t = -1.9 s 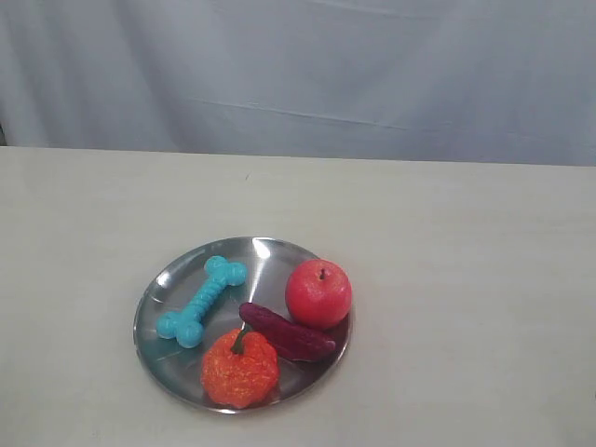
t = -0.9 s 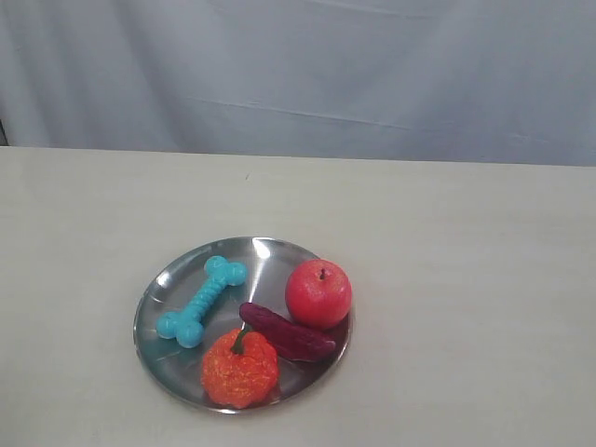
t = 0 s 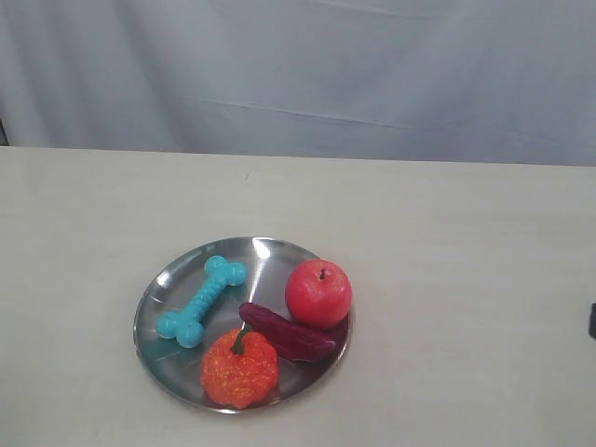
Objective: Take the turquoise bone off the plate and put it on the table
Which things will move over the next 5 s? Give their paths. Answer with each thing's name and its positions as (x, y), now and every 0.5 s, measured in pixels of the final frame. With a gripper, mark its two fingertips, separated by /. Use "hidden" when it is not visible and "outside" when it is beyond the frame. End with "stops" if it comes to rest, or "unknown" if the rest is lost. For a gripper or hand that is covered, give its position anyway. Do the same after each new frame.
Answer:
turquoise toy bone: (201, 302) (201, 302) (201, 302) (201, 302) (201, 302) (201, 302) (201, 302) (201, 302) (201, 302) (204, 301) (207, 281)
robot's right gripper: outside (421, 216)/(422, 216) (230, 192)/(230, 193) (208, 273)/(208, 273) (189, 271)/(219, 273) (152, 252)/(207, 260) (180, 282)/(228, 289) (184, 286)/(231, 294) (186, 293)/(231, 301) (194, 291)/(219, 295) (190, 280)/(215, 285)

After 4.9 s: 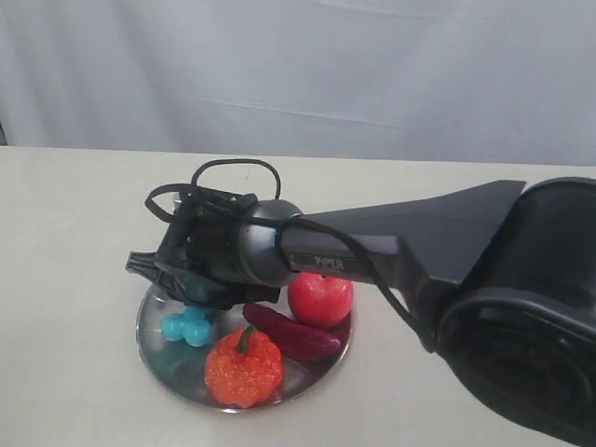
turquoise toy bone: (201, 298) (228, 211) (420, 129) (472, 281) (424, 313) (410, 315) (409, 318) (410, 323) (409, 327) stops
robot's right gripper: (192, 289)/(217, 294) (205, 209)/(237, 212) (388, 116)/(427, 112) (454, 276)/(484, 277) (407, 306)/(432, 306) (396, 309)/(420, 309) (395, 312)/(419, 311) (397, 316)/(421, 316) (387, 316)/(432, 315) (397, 255)/(459, 256) outside

